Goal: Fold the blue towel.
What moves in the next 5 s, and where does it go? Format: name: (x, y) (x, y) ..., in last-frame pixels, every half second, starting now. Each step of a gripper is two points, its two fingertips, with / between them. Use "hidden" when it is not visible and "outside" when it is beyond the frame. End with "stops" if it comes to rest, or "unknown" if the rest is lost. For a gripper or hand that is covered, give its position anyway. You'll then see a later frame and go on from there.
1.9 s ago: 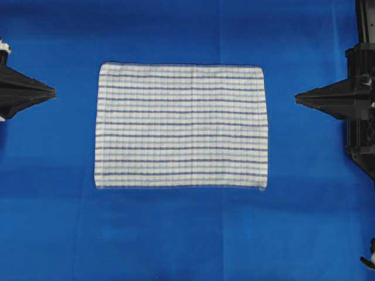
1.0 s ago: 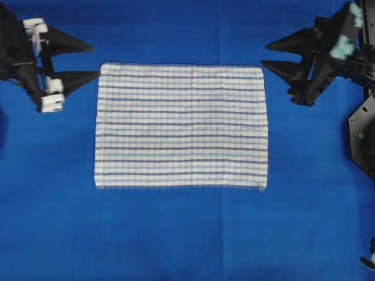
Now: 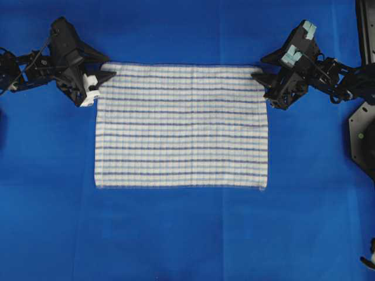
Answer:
blue-striped white towel: (182, 126) (182, 125) (182, 124) (182, 133) (182, 147) (181, 154) stops
robot's left gripper: (106, 60)/(114, 75) (111, 68)/(113, 71) (112, 67)/(113, 70) (115, 91)/(116, 95) (111, 127)/(111, 131) (105, 146)/(105, 150) (104, 156)/(104, 160) (106, 140)/(100, 178) (115, 122)/(112, 154) (116, 108)/(117, 137) (118, 122)/(119, 132)
robot's right gripper: (253, 76)/(265, 60) (256, 72)/(258, 70) (256, 66)/(257, 64) (258, 89)/(259, 86) (273, 116)/(274, 113) (272, 135)/(272, 132) (261, 155)/(261, 152) (257, 173)/(260, 140) (255, 149)/(259, 116) (251, 136)/(260, 106) (248, 133)/(253, 118)

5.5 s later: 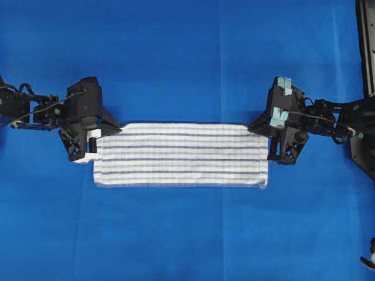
blue-striped white towel: (181, 155) (186, 149) (190, 144) (198, 125) (216, 114) (220, 114) (210, 117) (200, 120) (193, 122) (189, 119) (189, 119)
robot's left gripper: (120, 128)/(120, 131) (120, 124)/(120, 127) (134, 140)/(134, 143) (182, 161)/(182, 164) (233, 167)/(234, 170) (237, 166)/(237, 169) (201, 170)/(202, 173) (185, 172)/(185, 175) (182, 164)/(185, 174) (161, 154)/(171, 185) (137, 107)/(145, 139)
robot's right gripper: (251, 129)/(251, 128) (255, 126)/(255, 125) (248, 106)/(248, 105) (233, 59)/(234, 58) (231, 36)/(231, 35) (223, 36)/(223, 35) (190, 42)/(191, 41) (180, 43)/(180, 42) (176, 55)/(182, 41) (174, 61)/(186, 30) (217, 64)/(230, 31)

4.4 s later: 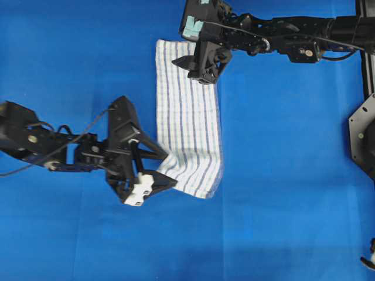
blue-striped white towel: (189, 119) (189, 119) (189, 119) (189, 119) (189, 119) (189, 119) (188, 114) (187, 105) (187, 101) (187, 115) (187, 138)
robot's left gripper: (168, 155)/(178, 184) (139, 123)/(147, 155) (139, 81)/(150, 113) (140, 45)/(155, 76) (152, 29)/(170, 55) (153, 31)/(171, 56) (163, 40)/(165, 42) (168, 20)/(170, 23) (166, 21)/(168, 23) (164, 55)/(165, 58) (166, 117)/(166, 120)
robot's right gripper: (171, 61)/(183, 31) (206, 62)/(219, 29) (230, 67)/(243, 34) (223, 58)/(238, 27) (209, 52)/(227, 27) (207, 55)/(222, 36) (210, 52)/(211, 50) (213, 33)/(215, 31) (217, 28)/(219, 26) (225, 60)/(227, 57) (223, 113)/(224, 110)

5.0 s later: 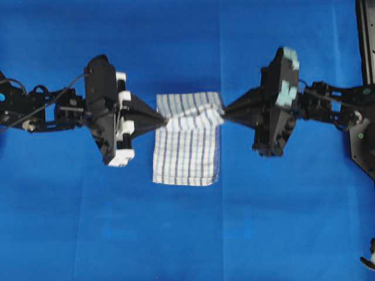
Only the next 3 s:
robot's left gripper: (166, 118)/(166, 121) (162, 150)/(162, 154) (161, 155)/(161, 158) (159, 145)/(161, 172) (145, 137)/(144, 172) (107, 122)/(103, 159) (70, 110)/(63, 147)
robot's right gripper: (223, 114)/(224, 111) (219, 145)/(219, 142) (215, 152)/(216, 149) (210, 167)/(217, 135) (227, 159)/(229, 122) (283, 143)/(279, 102) (305, 136)/(302, 96)

